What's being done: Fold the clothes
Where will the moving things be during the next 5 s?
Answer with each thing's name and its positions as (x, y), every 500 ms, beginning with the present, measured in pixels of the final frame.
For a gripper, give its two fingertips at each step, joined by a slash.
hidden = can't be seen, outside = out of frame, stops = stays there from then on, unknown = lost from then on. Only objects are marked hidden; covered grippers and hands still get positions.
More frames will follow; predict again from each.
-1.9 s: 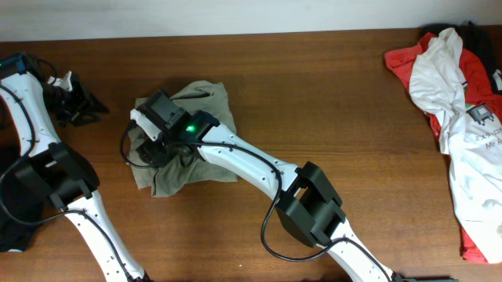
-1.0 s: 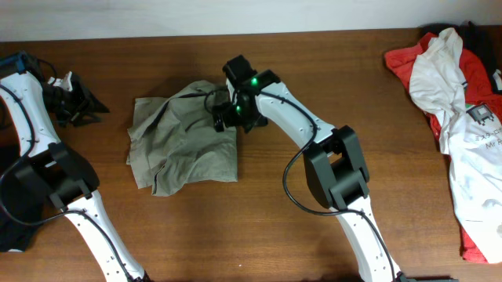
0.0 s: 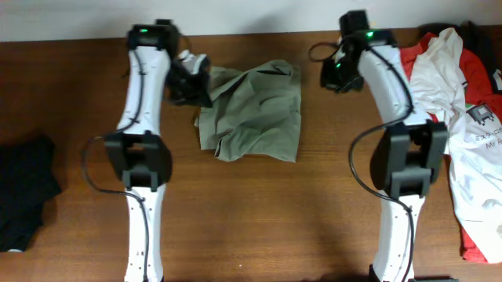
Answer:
olive green shorts: (251, 112) (251, 112) (251, 112) (249, 112) (245, 113) (247, 111) (207, 101) (199, 99) (198, 99) (215, 97) (221, 94)
robot's left gripper: (210, 104)/(210, 104) (271, 93)/(271, 93) (249, 100)/(249, 100) (212, 76)/(212, 76) (237, 79)/(237, 79) (239, 110)/(241, 110) (179, 100)/(180, 100) (138, 89)/(154, 78) (137, 114)/(150, 101) (180, 94)/(186, 82) (212, 99)/(214, 96)
robot's right gripper: (326, 88)/(329, 89) (336, 99)/(336, 99) (281, 120)/(282, 120) (279, 123)/(279, 123) (283, 120)/(283, 120) (286, 118)/(286, 118) (273, 115)/(292, 120) (267, 113)/(294, 119) (265, 114)/(291, 119) (261, 115)/(287, 119) (242, 113)/(268, 115)

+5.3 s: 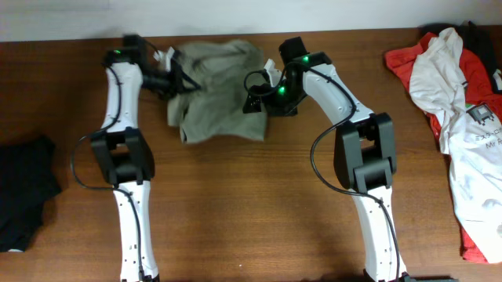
olive green shorts: (218, 92) (103, 123) (9, 152) (14, 160) (23, 150) (26, 156) (27, 167) (27, 173) (25, 178) stops
dark folded garment: (24, 192) (24, 192) (24, 192) (25, 193) (28, 193) (32, 192) (35, 191) stops
robot's left gripper: (202, 89)/(203, 88) (48, 48)/(48, 46) outside outside (7, 113)/(8, 111) outside outside outside/(17, 178) outside (11, 176)/(11, 176) (36, 159)/(36, 159)
robot's right gripper: (245, 111)/(270, 114) (252, 110)/(276, 114) (236, 125)/(261, 128) (233, 127)/(258, 129) (234, 130)/(258, 133) (235, 133)/(260, 136) (236, 135)/(261, 138) (237, 137)/(262, 139) (238, 139)/(264, 141) (236, 140)/(261, 143) (234, 140)/(259, 143)

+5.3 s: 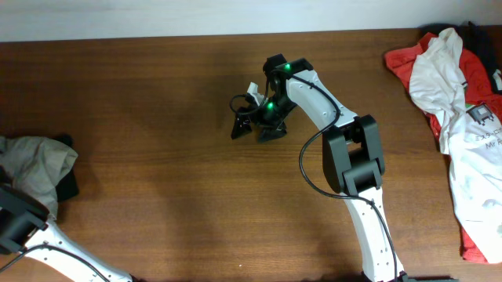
robot's left gripper: (12, 180)/(12, 180) (14, 172)/(14, 172) outside outside (8, 160)/(39, 166) (85, 150)/(92, 150) (129, 161)/(172, 159) (115, 147)/(162, 148) (121, 181)/(163, 175) stops
robot's right gripper: (233, 138)/(258, 141) (233, 138)/(257, 141) (274, 85)/(303, 79) (461, 8)/outside (471, 10)/outside (470, 10)/outside (470, 10)/outside (470, 10)/outside (470, 10)/outside (470, 10)/outside (483, 33)/outside

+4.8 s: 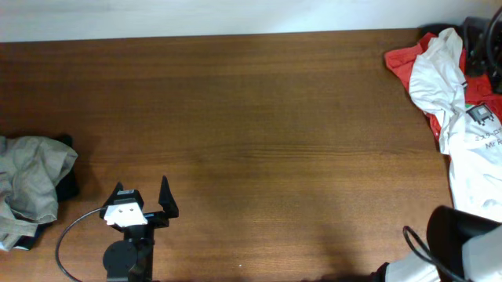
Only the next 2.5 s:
robot's right gripper: (468, 20)/outside (373, 145)/(430, 121) (335, 184)/(374, 165) (338, 182)/(377, 168) stops

